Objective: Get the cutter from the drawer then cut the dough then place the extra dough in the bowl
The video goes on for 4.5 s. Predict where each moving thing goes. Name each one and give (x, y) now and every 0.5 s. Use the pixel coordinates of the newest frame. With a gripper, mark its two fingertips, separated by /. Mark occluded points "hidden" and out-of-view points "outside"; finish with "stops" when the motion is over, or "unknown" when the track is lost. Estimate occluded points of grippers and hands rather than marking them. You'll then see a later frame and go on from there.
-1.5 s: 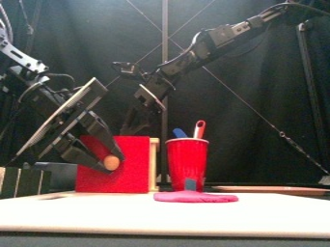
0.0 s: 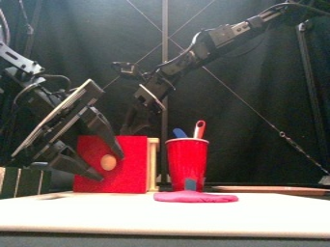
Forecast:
robot's left gripper: (97, 177)/(124, 148) (85, 165)/(112, 132) (102, 99)/(105, 69) (88, 69)/(81, 55) (81, 69)/(75, 60) (81, 67)/(74, 58) (80, 69)/(72, 60) (80, 69)/(72, 61) (78, 73)/(70, 65) (76, 79)/(68, 71)
robot's right gripper: (126, 139)/(126, 139) (126, 139)/(126, 139) (123, 134)/(123, 134) (118, 107)/(118, 108) (115, 107)/(121, 113) (110, 125)/(116, 129) (113, 141)/(119, 143) (115, 149)/(118, 149) (111, 123)/(114, 124) (121, 98)/(123, 100)

